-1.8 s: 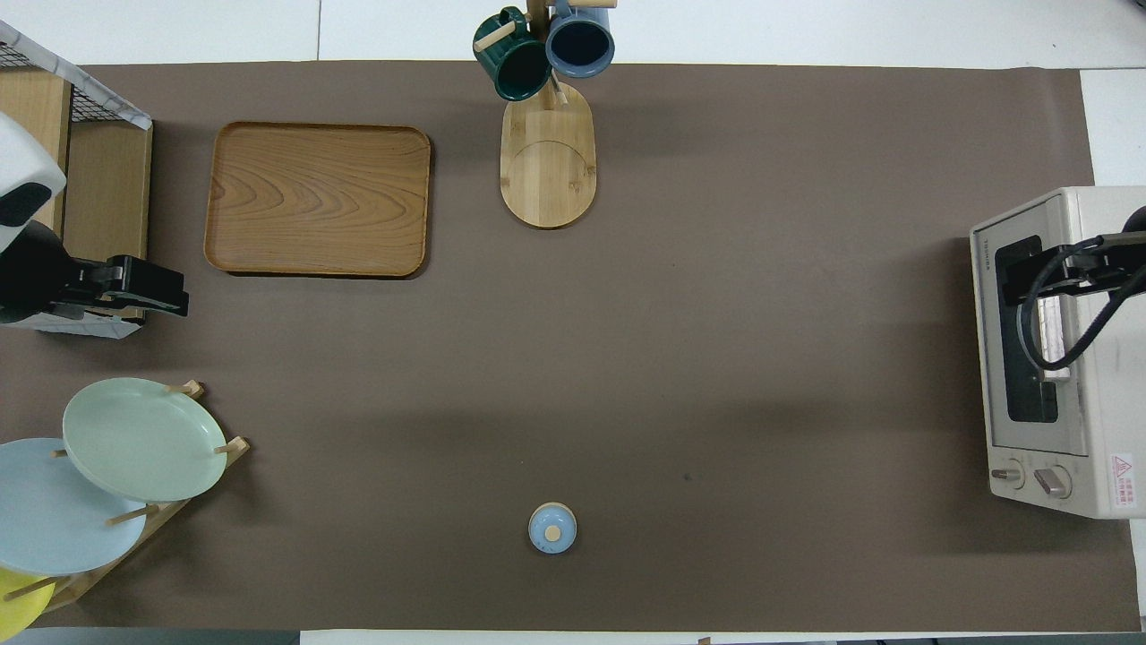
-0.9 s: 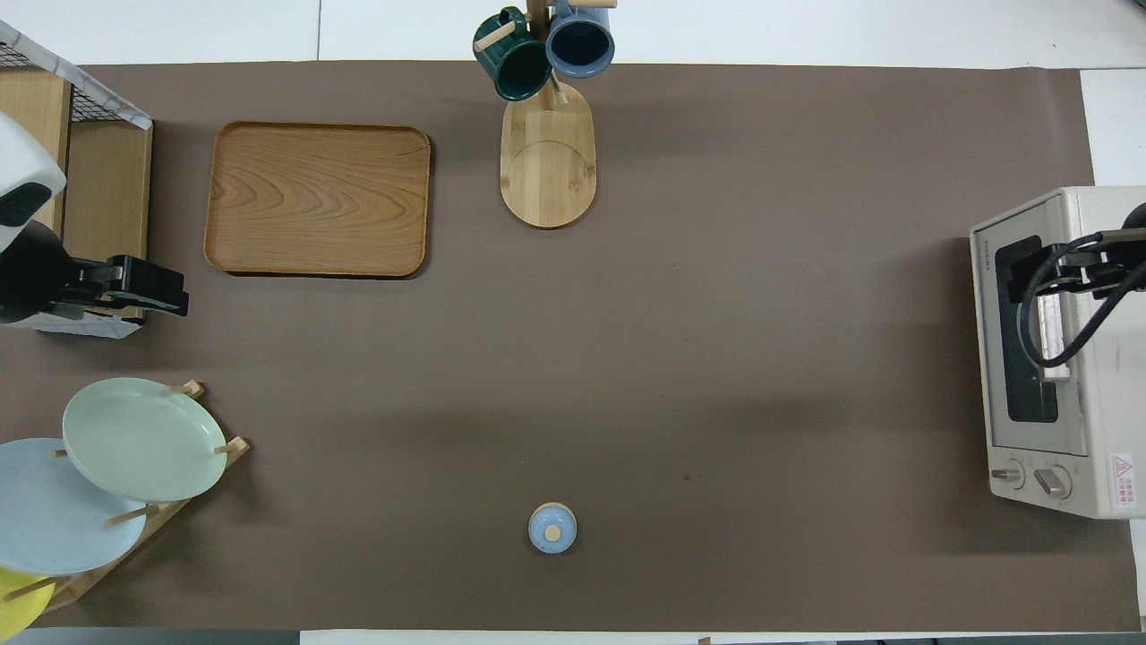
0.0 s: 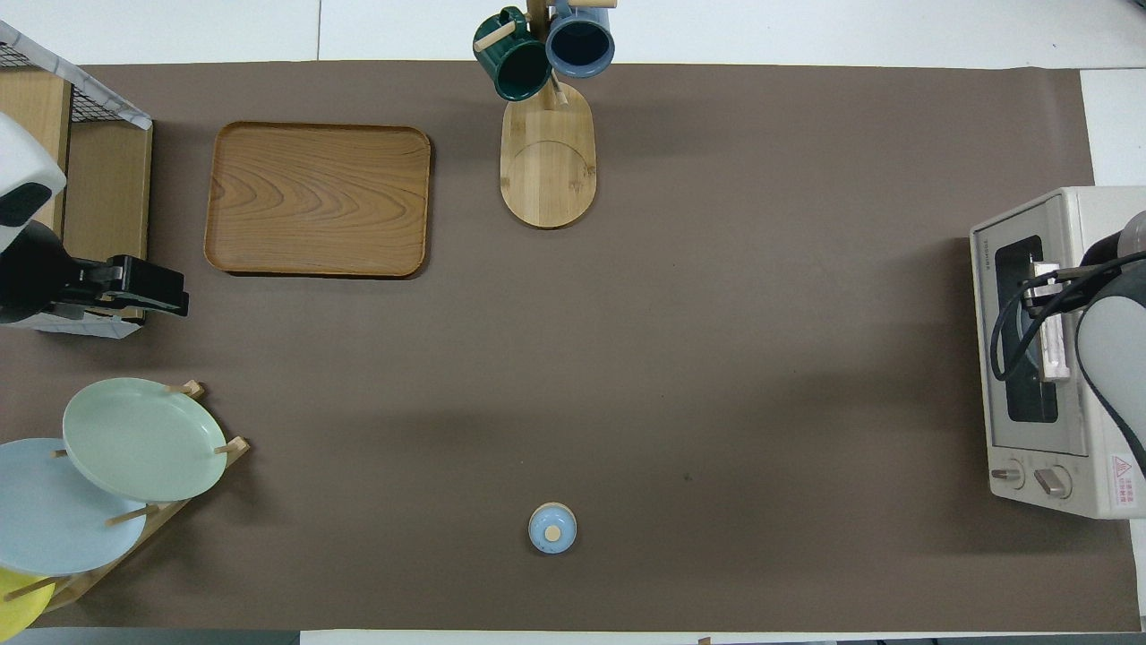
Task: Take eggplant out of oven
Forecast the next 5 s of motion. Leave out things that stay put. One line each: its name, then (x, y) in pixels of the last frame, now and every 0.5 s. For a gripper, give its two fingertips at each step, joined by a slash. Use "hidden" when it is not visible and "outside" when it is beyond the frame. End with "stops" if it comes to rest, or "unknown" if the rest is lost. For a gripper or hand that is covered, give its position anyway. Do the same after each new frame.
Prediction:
toaster oven door: (1026, 328) (1026, 328) (1024, 328) (995, 329) (946, 333) (930, 336) stops
robot's right gripper: (1035, 308)/(1035, 308) (1052, 322)/(1052, 322) (1044, 327)/(1043, 327) (993, 329)/(992, 329) (889, 334)/(888, 334) (852, 334)/(852, 334) (859, 322)/(855, 322) (959, 331)/(914, 329) (945, 340)/(911, 340) (942, 347)/(939, 347) (836, 340)/(834, 340)

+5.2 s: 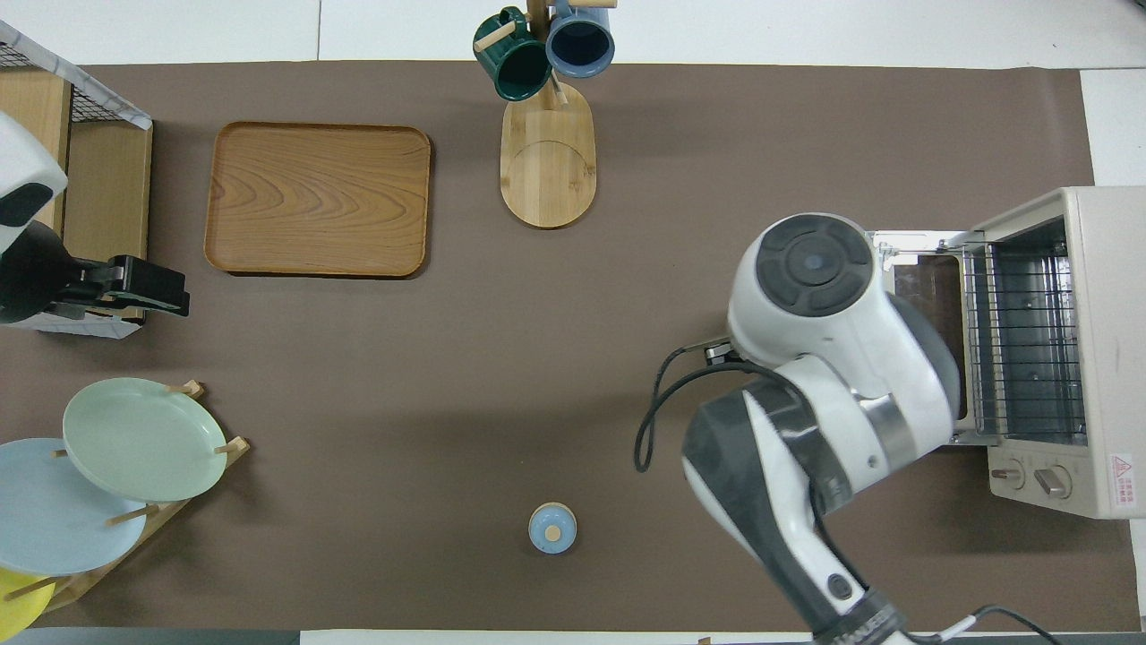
toaster oven door: (928, 337) (928, 337) (928, 337) (928, 337) (928, 337) (928, 337) (928, 337) (931, 337) (984, 331) (1021, 328) (1026, 328)
light blue plate: hidden (650, 326) (612, 330) (573, 333) (552, 335) stops
dark purple eggplant: hidden (663, 326) hidden hidden hidden (573, 340) (573, 340) (573, 340) (573, 340) (573, 340) (565, 335)
robot's left gripper: (176, 306)/(76, 311) (174, 305)/(74, 310) (173, 305)/(73, 309) (173, 300)/(73, 305) (205, 298)/(107, 302) (443, 318)/(362, 318) (597, 347)/(531, 342) (599, 341)/(537, 337) (603, 344)/(542, 339) (596, 346)/(552, 342) (580, 342)/(561, 340)
robot's right gripper: (758, 356)/(756, 357) (582, 343)/(580, 343) (503, 337)/(501, 337) (522, 320)/(493, 317) (735, 286)/(734, 286) (815, 324)/(815, 324) (851, 341)/(851, 342) (862, 339)/(861, 339) (963, 326)/(962, 326) (1051, 330)/(1050, 330) (1045, 319)/(1019, 325)

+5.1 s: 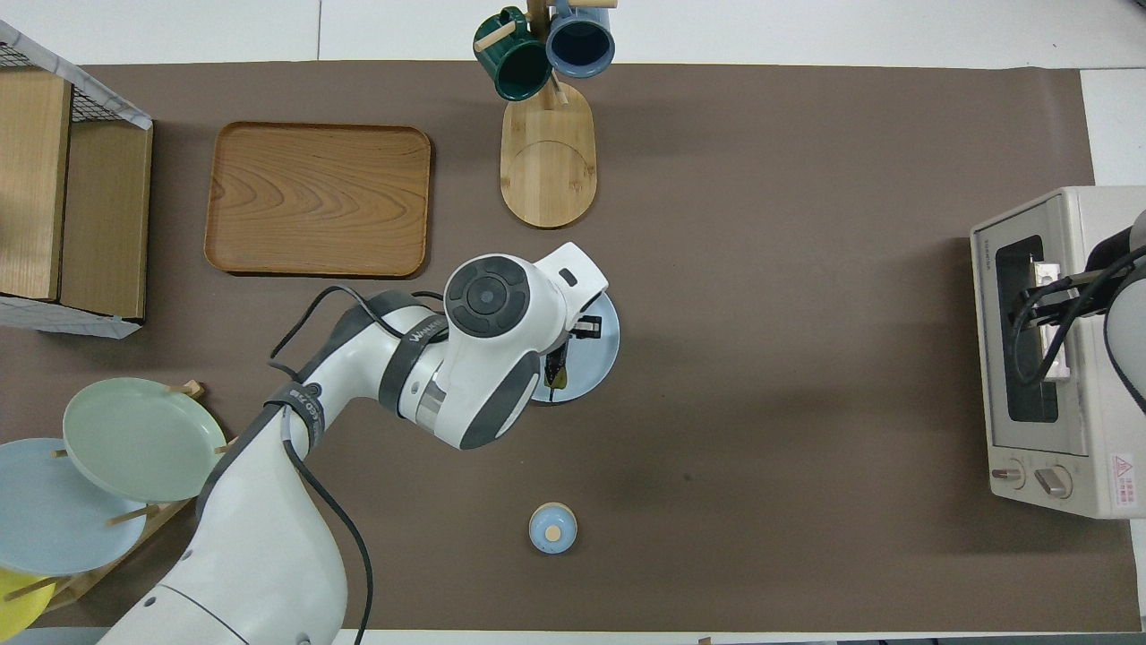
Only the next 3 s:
dark purple eggplant: (562, 333) (407, 231) (312, 195) stops
robot's left gripper: (570, 332)/(551, 331) (410, 234)/(390, 235) (308, 194)/(290, 197) (315, 187)/(281, 191) (263, 171)/(193, 181) (161, 246)/(68, 257) (176, 303)/(85, 313)
robot's right gripper: (1047, 316)/(1017, 322) (1048, 302)/(961, 318) (1063, 301)/(976, 310) (1075, 294)/(985, 303) (1083, 297)/(992, 305) (1085, 296)/(995, 304) (1102, 298)/(1011, 303)

